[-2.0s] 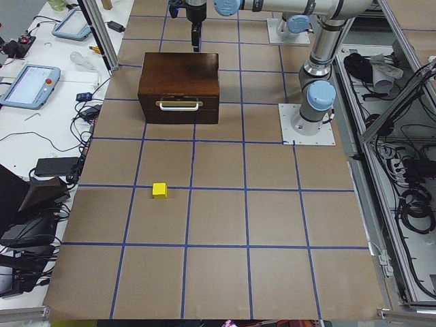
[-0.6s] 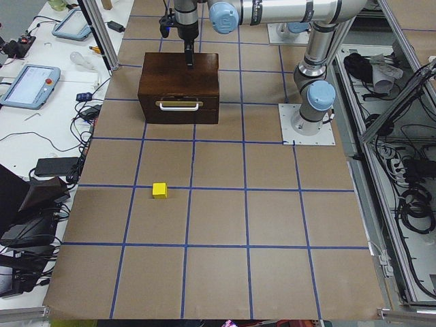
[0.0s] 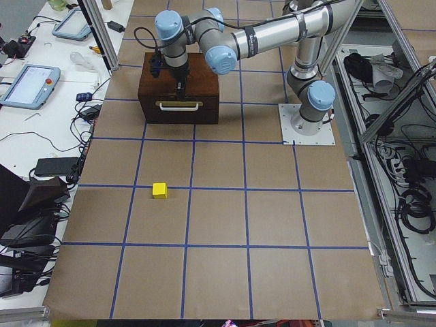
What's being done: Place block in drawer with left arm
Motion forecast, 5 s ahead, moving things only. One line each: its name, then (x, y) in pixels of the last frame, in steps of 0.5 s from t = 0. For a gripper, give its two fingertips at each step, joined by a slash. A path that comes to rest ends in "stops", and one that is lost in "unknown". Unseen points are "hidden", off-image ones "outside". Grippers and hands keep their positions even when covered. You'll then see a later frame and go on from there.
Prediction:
robot's left gripper: (184, 101)/(185, 83) (180, 119)/(181, 101) (181, 123)/(182, 104) (181, 124)/(181, 106) (182, 125)/(182, 106) (183, 125)/(183, 106) (182, 127)/(182, 109) (182, 127)/(182, 109) (181, 129)/(182, 110) (180, 134)/(181, 115) (181, 139)/(181, 120)

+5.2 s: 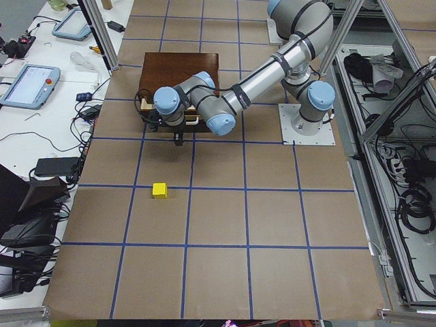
robot's left gripper: (181, 142)/(181, 123) (183, 148)/(182, 128) (184, 152)/(183, 133) (182, 151)/(181, 132) (180, 153)/(182, 133) (175, 165)/(185, 147) (170, 173)/(187, 160) (161, 182)/(182, 176) (153, 189)/(174, 186) stops

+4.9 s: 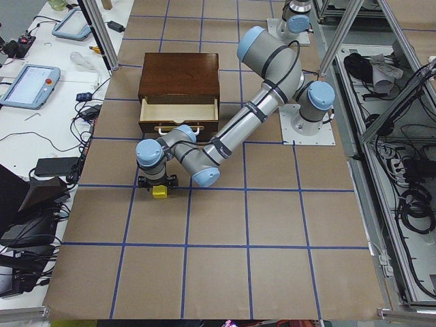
yellow block: (159, 190) (159, 190) (159, 190) (159, 190) (158, 190) (158, 189) (160, 168) (167, 142) (174, 116) (177, 108) (179, 111)
robot's left gripper: (150, 189)/(171, 188) (153, 190)/(172, 189) (152, 191)/(170, 190) (151, 192)/(169, 191) (154, 193)/(166, 192) (154, 190)/(166, 190) (153, 168)/(166, 167) (159, 135)/(172, 133) (171, 113)/(183, 112) (175, 108)/(187, 107) (176, 114)/(188, 113)

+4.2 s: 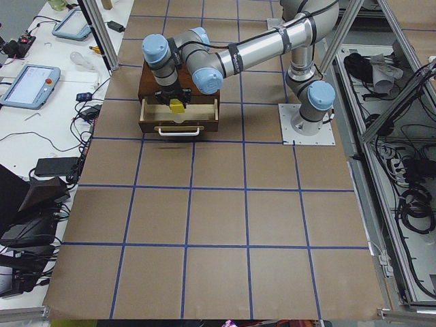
yellow block: (176, 106) (178, 109) (180, 113) (181, 116) stops
robot's left gripper: (173, 108)/(185, 107) (176, 111)/(187, 111) (177, 115)/(188, 114) (178, 119)/(189, 118) (178, 119)/(189, 118) (179, 119)/(191, 118) (175, 118)/(193, 117) (170, 104)/(188, 100) (175, 78)/(192, 69) (190, 63)/(202, 51) (206, 58)/(211, 44)

